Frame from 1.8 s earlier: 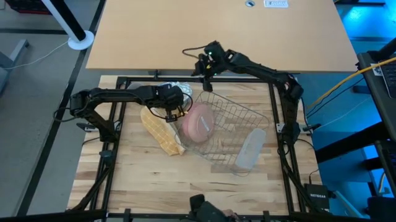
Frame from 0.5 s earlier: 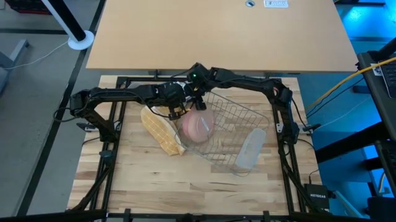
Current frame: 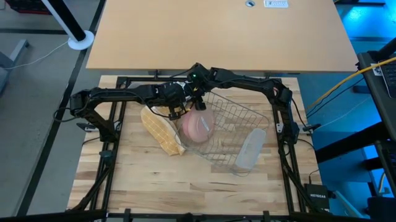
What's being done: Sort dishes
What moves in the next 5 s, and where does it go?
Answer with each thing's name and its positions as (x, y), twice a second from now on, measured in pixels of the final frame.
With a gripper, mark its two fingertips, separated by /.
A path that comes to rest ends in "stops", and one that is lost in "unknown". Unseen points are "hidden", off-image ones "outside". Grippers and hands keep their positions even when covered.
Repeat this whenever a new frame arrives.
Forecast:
robot's right gripper: (187, 102)/(186, 97) (184, 100)/(183, 95) (185, 102)/(184, 97) (185, 103)/(184, 98) (185, 103)/(184, 100) (184, 102)/(184, 101) (184, 102)/(184, 101) (184, 102)/(184, 102) (185, 100)/(185, 99) (186, 99)/(185, 96) (190, 96)/(189, 90)

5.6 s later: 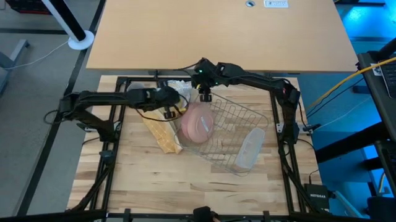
small white plate: (178, 94) (171, 83) (185, 106) (201, 121) (206, 122) (206, 122) (205, 123) (205, 129) (205, 132) (209, 130) (209, 128)
robot's left gripper: (175, 96)/(175, 97) (165, 86)/(166, 87) (178, 109)/(178, 110) (199, 125)/(200, 126) (203, 124)/(204, 125) (203, 123)/(204, 124) (202, 123)/(203, 123) (203, 126)/(204, 127) (203, 126)/(205, 127) (204, 117)/(207, 118) (202, 108)/(205, 110)
robot's right gripper: (198, 88)/(198, 82) (215, 72)/(216, 65) (235, 61)/(239, 53) (237, 75)/(240, 68) (236, 87)/(238, 80) (242, 82)/(245, 75) (252, 77)/(256, 69) (253, 77)/(257, 70) (253, 78)/(256, 71) (252, 79)/(256, 71) (249, 89)/(251, 82)

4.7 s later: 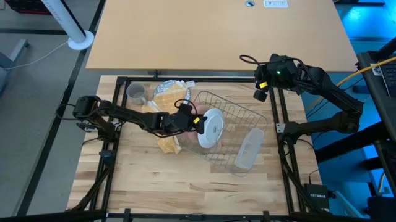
yellow checked towel: (166, 117) (166, 117) (166, 117) (166, 117) (166, 117) (166, 117) (166, 120) (157, 148) stops
robot's left gripper: (203, 115)/(207, 117) (199, 103)/(202, 105) (169, 116)/(172, 121) (163, 129)/(165, 133) (168, 135)/(171, 140) (165, 138)/(170, 144) (168, 146)/(168, 147) (149, 170)/(149, 171) (153, 157)/(155, 158) (150, 158)/(154, 162) (153, 150)/(156, 154)
robot's right gripper: (252, 79)/(256, 71) (245, 102)/(246, 95) (237, 121)/(238, 115) (232, 117)/(232, 111) stops

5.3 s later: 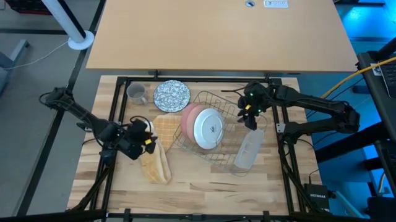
robot's left gripper: (154, 134)/(158, 137) (154, 113)/(159, 116) (162, 102)/(166, 107) (165, 104)/(167, 110) (165, 107)/(165, 112) (164, 108)/(164, 113) (166, 107)/(165, 112) (165, 108)/(165, 109) (166, 107)/(166, 107) (165, 104)/(165, 104) (165, 104)/(165, 104)
robot's right gripper: (238, 121)/(238, 116) (238, 122)/(239, 116) (238, 122)/(239, 116) (238, 122)/(239, 116) (238, 122)/(238, 116) (238, 121)/(238, 116) (236, 120)/(237, 115) (236, 120)/(237, 115) (233, 118)/(233, 112) (224, 109)/(224, 103) (207, 103)/(208, 97)

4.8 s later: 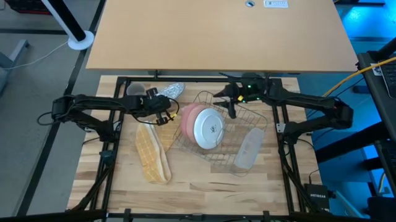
blue patterned plate with white underside: (168, 94) (171, 98) (174, 102) (178, 105) (180, 105) (180, 105) (181, 106) (181, 107) (182, 106) (183, 106) (180, 103)
robot's left gripper: (165, 104)/(165, 104) (164, 104)/(164, 104) (164, 110)/(164, 110) (167, 116)/(167, 116) (169, 115)/(169, 115) (171, 114)/(171, 114) (172, 115)/(172, 115) (172, 111)/(173, 115) (176, 108)/(177, 115) (176, 110)/(176, 111) (175, 109)/(175, 110)
robot's right gripper: (213, 103)/(214, 96) (202, 99)/(203, 93) (196, 92)/(196, 85) (196, 101)/(194, 93) (192, 108)/(190, 100) (190, 110)/(189, 103) (190, 109)/(189, 105) (188, 110)/(188, 107) (186, 109)/(185, 107) (186, 109)/(186, 106) (187, 105)/(186, 97)

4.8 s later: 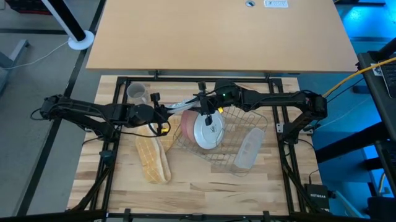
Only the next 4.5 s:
blue patterned plate with white underside: (183, 106) (176, 98) (172, 97) (177, 106) (193, 119) (202, 125) (212, 125) (210, 125) (212, 129) (213, 134)
robot's left gripper: (175, 110)/(176, 111) (171, 104)/(172, 105) (163, 102)/(164, 103) (170, 114)/(170, 116) (186, 125)/(187, 126) (199, 130)/(199, 131) (208, 129)/(209, 130) (208, 128)/(209, 128) (210, 132)/(211, 132) (211, 130)/(213, 131)
robot's right gripper: (186, 107)/(186, 102) (186, 95)/(187, 85) (199, 78)/(201, 68) (224, 62)/(227, 53) (251, 45)/(257, 36) (263, 68)/(269, 60) (260, 82)/(265, 74) (253, 98)/(257, 90) (251, 105)/(254, 97) (251, 105)/(253, 98)

